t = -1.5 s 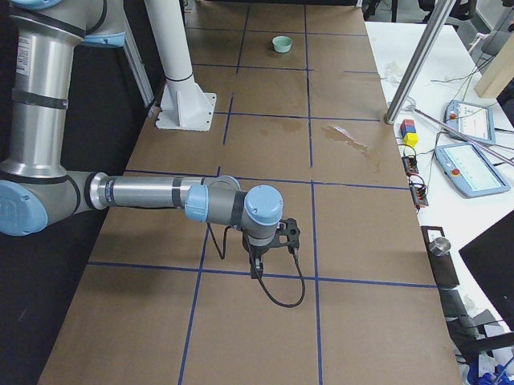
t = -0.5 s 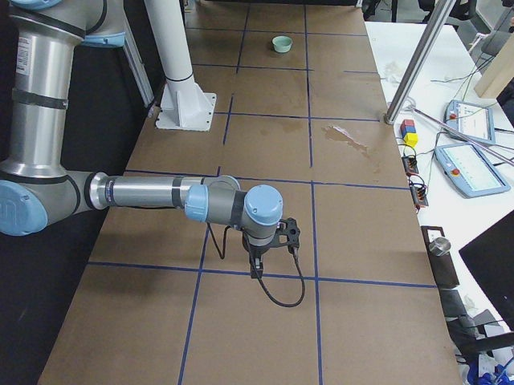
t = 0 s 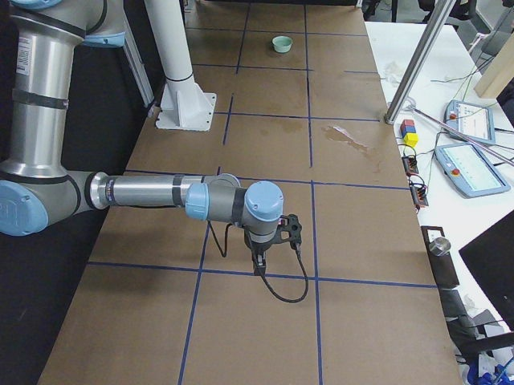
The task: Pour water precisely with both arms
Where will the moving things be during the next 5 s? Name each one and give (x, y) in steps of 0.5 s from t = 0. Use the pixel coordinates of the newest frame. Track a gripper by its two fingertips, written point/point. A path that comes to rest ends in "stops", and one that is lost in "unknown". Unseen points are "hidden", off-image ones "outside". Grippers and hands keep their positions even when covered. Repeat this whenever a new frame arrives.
pale green bowl: (282, 44) (282, 44) (282, 44) (282, 44) (282, 44) (282, 44) (282, 44) (283, 48) (283, 57) (281, 77) (280, 98)
robot's left gripper: (279, 0)/(277, 7) (280, 10)/(279, 16) (280, 27)/(279, 32) (282, 33)/(283, 39) (280, 40)/(281, 46) (279, 43)/(279, 48) (280, 47)/(280, 47) (282, 47)/(282, 47) (281, 59)/(281, 59) (278, 78)/(278, 79) (277, 98)/(277, 98)

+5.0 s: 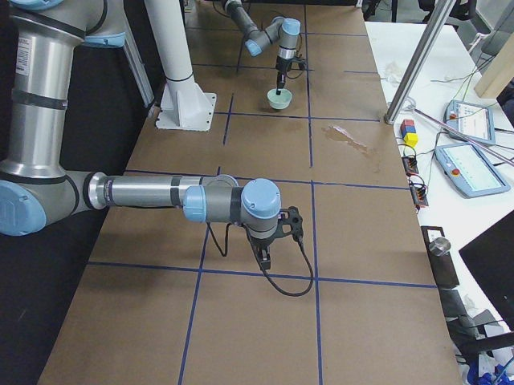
pale green bowl: (279, 99) (277, 104) (275, 110) stops
robot's left gripper: (277, 98)/(277, 98) (274, 108)/(274, 108) (273, 109)/(273, 110) (274, 103)/(276, 109) (277, 90)/(279, 96) (279, 77)/(281, 82) (280, 70)/(282, 75) (280, 63)/(283, 66) (280, 61)/(283, 64) (282, 58)/(285, 62) (283, 57)/(286, 60)
robot's right gripper: (258, 235)/(263, 263) (254, 236)/(260, 264) (252, 233)/(259, 260) (252, 225)/(261, 251) (257, 213)/(264, 237) (259, 202)/(264, 225) (254, 201)/(258, 223) (256, 202)/(258, 223) (258, 200)/(260, 220) (261, 202)/(261, 223) (263, 203)/(263, 223)

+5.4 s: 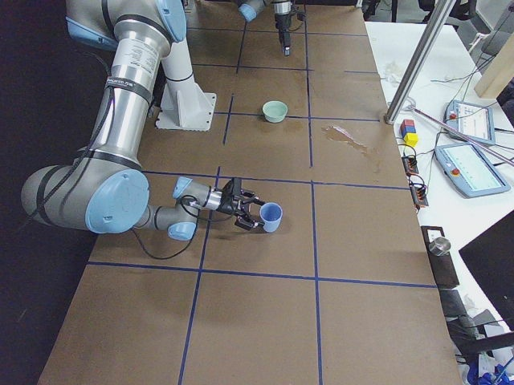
blue cup: (271, 217) (271, 217) (271, 217) (271, 217) (271, 217) (271, 217) (271, 217) (272, 216) (273, 215) (275, 208) (279, 185)
robot's right gripper: (265, 205)/(264, 225) (267, 210)/(267, 229) (268, 208)/(268, 227) (268, 210)/(268, 230) (270, 210)/(269, 230) (272, 210)/(271, 230) (274, 209)/(273, 229) (276, 209)/(275, 229) (279, 209)/(277, 226) (282, 202)/(281, 218) (285, 175)/(287, 189)

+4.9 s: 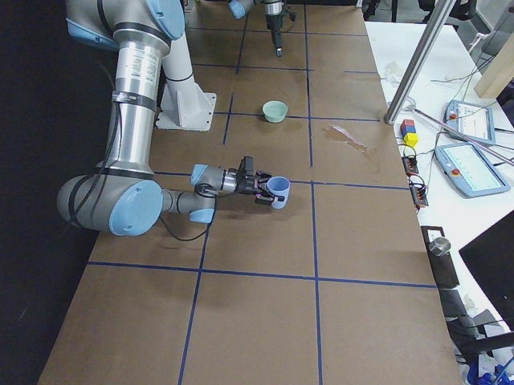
blue cup: (278, 192) (280, 167) (283, 141) (282, 124) (280, 114) (278, 107) stops
robot's right gripper: (284, 184)/(285, 199) (287, 156)/(290, 168) (288, 133)/(291, 142) (285, 116)/(288, 124) (282, 106)/(285, 111) (281, 103)/(285, 105) (280, 108)/(284, 105) (279, 109)/(284, 103) (279, 111)/(284, 103) stops

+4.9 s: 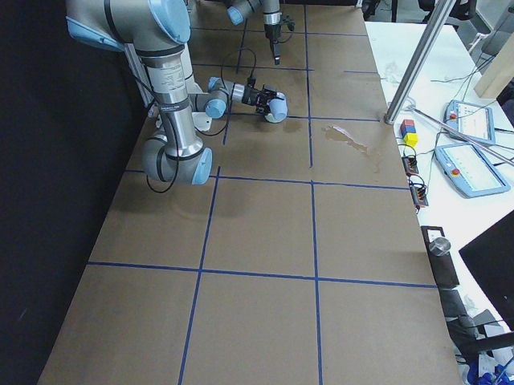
blue cup: (278, 109) (278, 108) (279, 107) (279, 105) (279, 103) (277, 107) (276, 116) (277, 138) (278, 160) (278, 178) (277, 194)
robot's right gripper: (280, 112)/(285, 100) (280, 112)/(285, 98) (280, 113)/(285, 98) (281, 111)/(286, 96) (281, 108)/(286, 97) (280, 104)/(285, 101) (278, 108)/(282, 113) (280, 125)/(282, 134) (282, 151)/(283, 164) (285, 182)/(284, 197) (284, 204)/(281, 220)

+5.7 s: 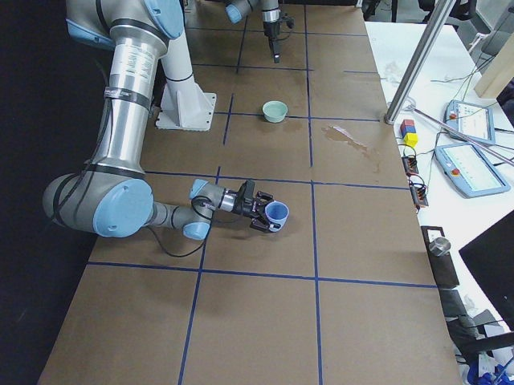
robot's left gripper: (273, 62)/(276, 67) (273, 62)/(276, 66) (273, 61)/(276, 66) (273, 61)/(276, 66) (273, 61)/(276, 66) (273, 61)/(276, 66) (272, 63)/(275, 68) (269, 71)/(272, 77) (271, 80)/(274, 88) (272, 88)/(275, 96) (272, 94)/(274, 102)
robot's right gripper: (283, 209)/(281, 226) (285, 206)/(282, 223) (285, 206)/(282, 223) (284, 208)/(282, 225) (284, 205)/(281, 225) (284, 201)/(281, 221) (285, 199)/(283, 219) (291, 195)/(291, 216) (299, 197)/(299, 218) (303, 209)/(306, 231) (297, 228)/(305, 252)

